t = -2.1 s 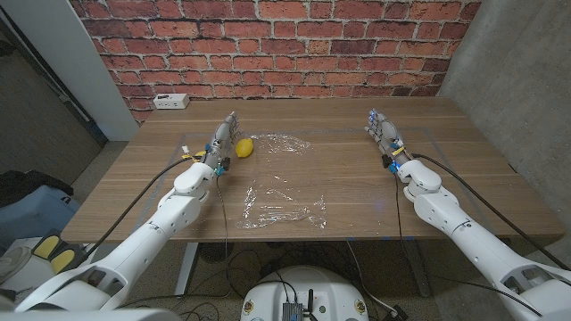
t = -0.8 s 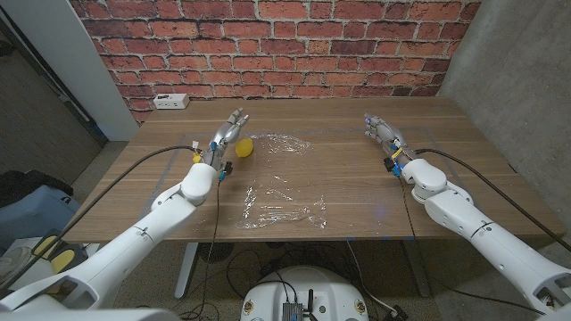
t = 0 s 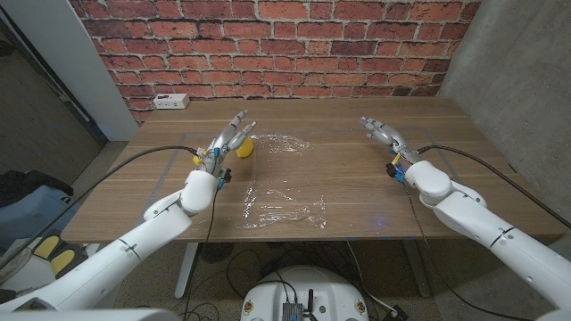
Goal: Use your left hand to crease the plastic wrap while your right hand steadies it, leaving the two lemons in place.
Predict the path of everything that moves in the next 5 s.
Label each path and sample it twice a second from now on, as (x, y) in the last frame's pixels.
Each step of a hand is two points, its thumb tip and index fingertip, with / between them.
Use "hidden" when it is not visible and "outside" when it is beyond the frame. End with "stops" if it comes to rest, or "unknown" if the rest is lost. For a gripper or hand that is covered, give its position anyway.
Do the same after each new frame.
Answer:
left hand: (255, 123)/(247, 111) (259, 127)/(251, 113) (262, 131)/(254, 115) (265, 135)/(256, 118) (266, 139)/(256, 121) (265, 146)/(256, 128) (263, 154)/(254, 136) (261, 162)/(252, 144) (260, 171)/(251, 152) (258, 179)/(250, 161) (257, 188)/(252, 170)
right hand: (368, 135)/(362, 119) (363, 128)/(361, 121) (357, 128)/(360, 123) (356, 132)/(359, 125) (355, 136)/(358, 127) (352, 142)/(356, 131) (351, 150)/(354, 138) (351, 158)/(352, 145) (350, 165)/(351, 151) (350, 173)/(349, 159) (349, 182)/(348, 169)

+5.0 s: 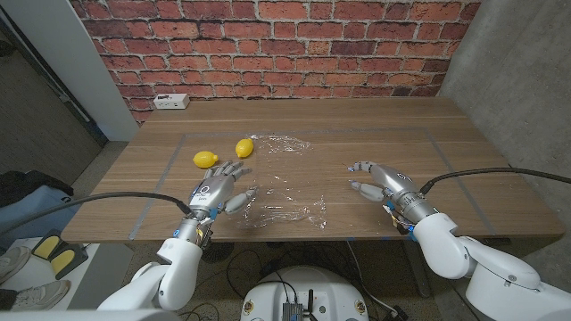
left hand: (257, 188)/(252, 170) (254, 199)/(251, 178) (253, 207)/(250, 184) (251, 214)/(249, 189) (249, 216)/(248, 192) (246, 216)/(246, 194) (244, 217)/(245, 196) (244, 217)/(245, 201) (244, 217)/(244, 206) (243, 206)/(243, 197) (244, 200)/(243, 192)
right hand: (349, 182)/(348, 169) (346, 187)/(346, 175) (345, 193)/(345, 180) (344, 199)/(344, 184) (343, 202)/(343, 187) (343, 204)/(342, 189) (343, 206)/(341, 190) (342, 206)/(340, 190) (342, 206)/(340, 190) (345, 213)/(339, 199) (340, 222)/(333, 203)

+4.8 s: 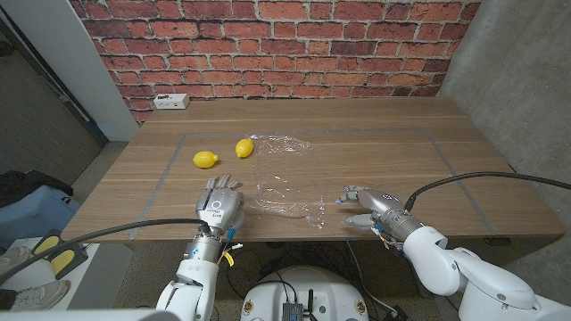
left hand: (243, 201)/(243, 193) (245, 198)/(244, 190) (247, 194)/(246, 188) (248, 190)/(246, 184) (249, 186)/(247, 181) (248, 186)/(247, 181) (246, 186)/(246, 182) (247, 184)/(247, 181) (248, 178)/(249, 174) (250, 168)/(250, 164) (252, 162)/(252, 158)
right hand: (344, 220)/(337, 202) (334, 224)/(328, 205) (325, 226)/(319, 207) (318, 226)/(311, 207) (313, 222)/(309, 213) (319, 213)/(316, 211) (329, 199)/(328, 195) (342, 187)/(339, 182) (341, 188)/(340, 178) (331, 197)/(335, 181) (320, 203)/(327, 179)

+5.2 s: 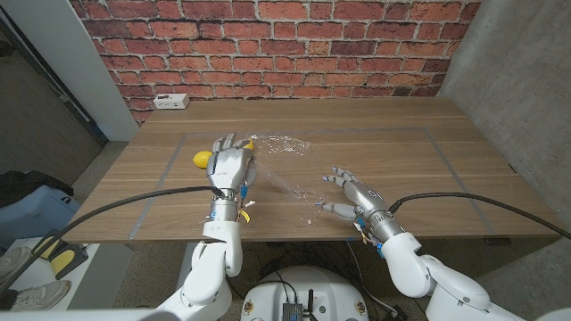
left hand: (253, 160)/(252, 156) (253, 158)/(252, 154) (251, 159)/(251, 155) (249, 167)/(250, 163) (250, 178)/(250, 175) (253, 178)/(253, 175) (254, 176)/(254, 173) (255, 172)/(255, 169) (256, 168)/(256, 164) (256, 165)/(257, 161) (255, 162)/(256, 159)
right hand: (316, 205)/(324, 178) (312, 204)/(318, 181) (316, 195)/(317, 183) (317, 187)/(315, 183) (318, 180)/(318, 175) (319, 183)/(322, 174) (317, 197)/(320, 181) (312, 201)/(316, 184) (303, 203)/(309, 180) (299, 201)/(304, 178) (299, 194)/(303, 178)

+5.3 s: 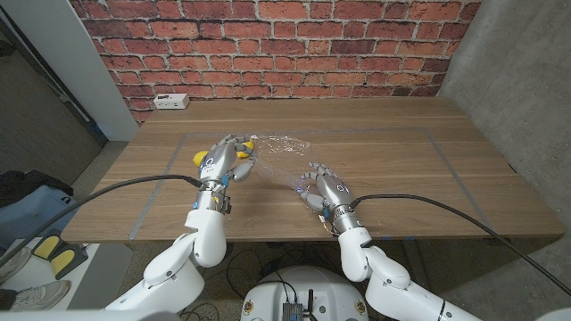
clear plastic wrap: (284, 165) (286, 164) (289, 162) (296, 164) (305, 168) (306, 167) (307, 166) (307, 165) (307, 164) (305, 161) (301, 158)
left hand: (254, 160)/(255, 157) (257, 164)/(258, 161) (260, 168)/(261, 164) (271, 175)/(271, 171) (287, 185)/(288, 183) (290, 187)/(290, 185) (289, 186)/(289, 183) (287, 183)/(287, 180) (284, 180)/(285, 176) (277, 170)/(277, 166) (266, 155)/(266, 151)
right hand: (299, 190)/(302, 177) (312, 184)/(313, 174) (325, 178)/(324, 171) (338, 176)/(336, 171) (345, 178)/(344, 174) (352, 176)/(349, 172) (355, 172)/(352, 167) (356, 166)/(353, 161) (357, 160)/(355, 155) (351, 152)/(349, 147) (342, 142)/(339, 138)

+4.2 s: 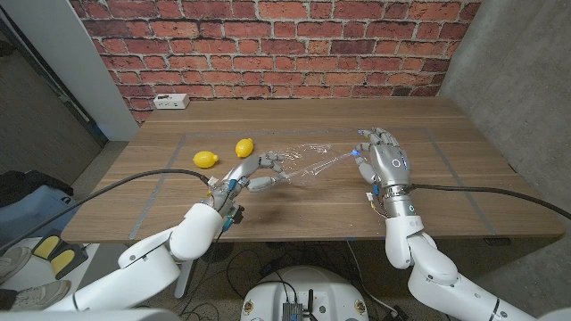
clear plastic wrap: (307, 163) (303, 160) (300, 157) (297, 155) (295, 154) (295, 153) (296, 153) (297, 154) stops
left hand: (283, 178)/(284, 175) (273, 164)/(272, 160) (264, 151)/(263, 147) (259, 144)/(259, 140) (257, 142)/(257, 139) (257, 143)/(257, 139) (258, 145)/(258, 141) (258, 146)/(257, 140) (256, 146)/(256, 139) (256, 143)/(253, 131) (259, 139)/(255, 122)
right hand: (357, 158)/(355, 152) (348, 148)/(345, 143) (339, 139)/(336, 134) (332, 132)/(330, 128) (327, 128)/(325, 124) (322, 127)/(320, 124) (318, 129)/(316, 125) (315, 129)/(313, 122) (311, 129)/(309, 116) (315, 129)/(312, 110) (317, 123)/(317, 109)

